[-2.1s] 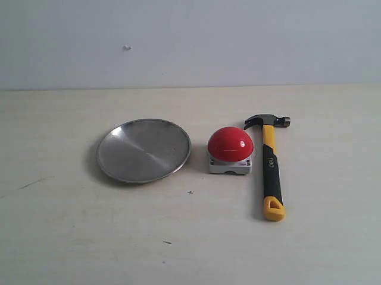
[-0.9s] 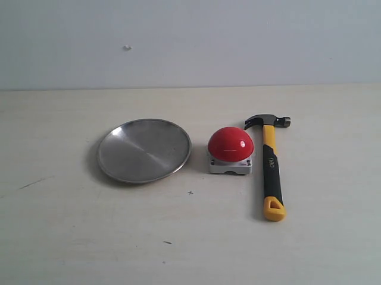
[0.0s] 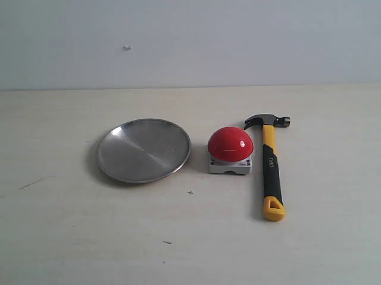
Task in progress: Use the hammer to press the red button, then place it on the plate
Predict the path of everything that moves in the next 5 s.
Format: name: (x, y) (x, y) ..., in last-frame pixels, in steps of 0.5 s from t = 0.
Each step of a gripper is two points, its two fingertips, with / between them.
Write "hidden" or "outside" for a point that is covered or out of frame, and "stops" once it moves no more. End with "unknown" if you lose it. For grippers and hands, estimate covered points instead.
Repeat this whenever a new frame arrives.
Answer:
robot's right gripper: outside outside outside (352, 84)/(356, 85) (298, 101)/(311, 102) (258, 119)/(286, 119) (255, 134)/(281, 136) (253, 134)/(279, 137) (253, 137)/(279, 139) (255, 138)/(274, 139) (253, 137)/(274, 139)

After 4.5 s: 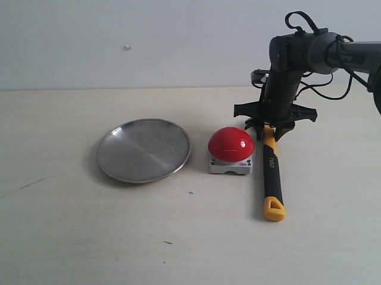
yellow and black claw hammer: (271, 163) (273, 163) (283, 159) (289, 152) (287, 147) (277, 159) (267, 171) (257, 180) (252, 171) (243, 157) (219, 164)
robot's right gripper: (255, 138)/(274, 139) (253, 137)/(274, 139) (264, 138)/(278, 137) (264, 117)/(279, 117) (269, 108)/(284, 110) (274, 104)/(290, 109) (254, 110)/(268, 119) (241, 107)/(255, 115) (238, 98)/(252, 106) (236, 86)/(249, 95) (192, 113)/(205, 120)

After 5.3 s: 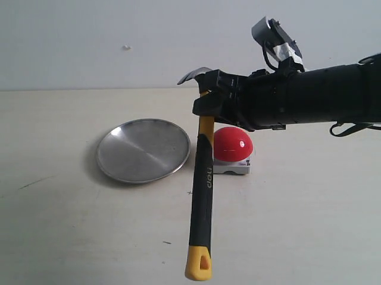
yellow and black claw hammer: (204, 172) (203, 160) (208, 164) (197, 149) (187, 149) (188, 150) (189, 152) (185, 149) (186, 149) (188, 148) (193, 147)
robot's left gripper: outside (81, 202)/(81, 203) (146, 161)/(149, 162) (137, 166)/(154, 174) (161, 168)/(179, 181) (183, 185)/(203, 198) (189, 184)/(210, 197) (191, 186)/(200, 191) (190, 186)/(200, 190) (191, 181)/(200, 185) (191, 179)/(201, 183)
robot's right gripper: (192, 106)/(205, 113) (192, 97)/(206, 104) (201, 106)/(214, 113) (189, 91)/(203, 99) (187, 93)/(201, 102) (187, 96)/(201, 105) (187, 96)/(201, 105) (187, 95)/(201, 103) (187, 95)/(201, 103) (182, 90)/(208, 105) (184, 93)/(211, 111)

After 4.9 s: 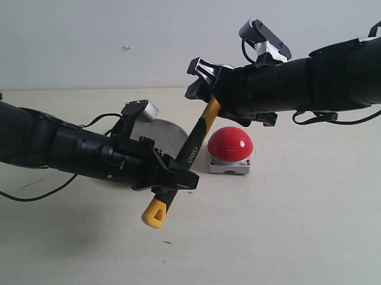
yellow and black claw hammer: (192, 146) (197, 148) (199, 145) (191, 129) (181, 107) (168, 103) (151, 97) (164, 129) (188, 145) (192, 127) (197, 114)
robot's left gripper: (192, 179)/(201, 183) (192, 177)/(201, 180) (193, 176)/(202, 180) (181, 153)/(191, 156) (169, 135)/(179, 138) (165, 134)/(175, 137) (141, 125)/(154, 129) (150, 156)/(164, 162) (172, 171)/(186, 179) (179, 162)/(194, 168) (186, 143)/(201, 148)
robot's right gripper: (184, 93)/(211, 111) (192, 112)/(220, 129) (208, 103)/(238, 120) (263, 120)/(280, 126) outside outside outside stops

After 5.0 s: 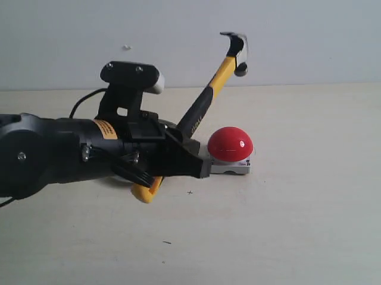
yellow and black claw hammer: (197, 114) (195, 160) (157, 125) (129, 105) (116, 108) (104, 109) (111, 113) (128, 119) (131, 122) (133, 126) (135, 120)
robot's left gripper: (186, 143)/(201, 148) (185, 187)/(200, 193) (169, 128)/(184, 130) (105, 129)/(119, 128) (118, 114)/(127, 110) (103, 135)/(113, 129) (110, 140)/(119, 132) (130, 140)/(138, 134) (132, 146)/(141, 140) (134, 154)/(142, 148) (136, 135)/(144, 130)

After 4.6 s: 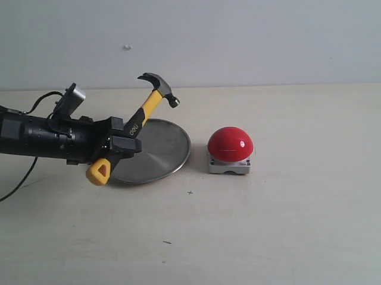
yellow and black claw hammer: (134, 126) (135, 118) (137, 110) (138, 107) (139, 111) (140, 108) (136, 106) (128, 108) (120, 109) (107, 103) (115, 101)
robot's left gripper: (135, 150)/(143, 144) (137, 135)/(145, 130) (138, 134)/(145, 130) (141, 132)/(148, 127) (137, 139)/(145, 134) (134, 135)/(142, 132) (136, 132)/(144, 129) (129, 139)/(137, 137) (110, 134)/(120, 132) (98, 125)/(111, 126) (107, 123)/(120, 123)

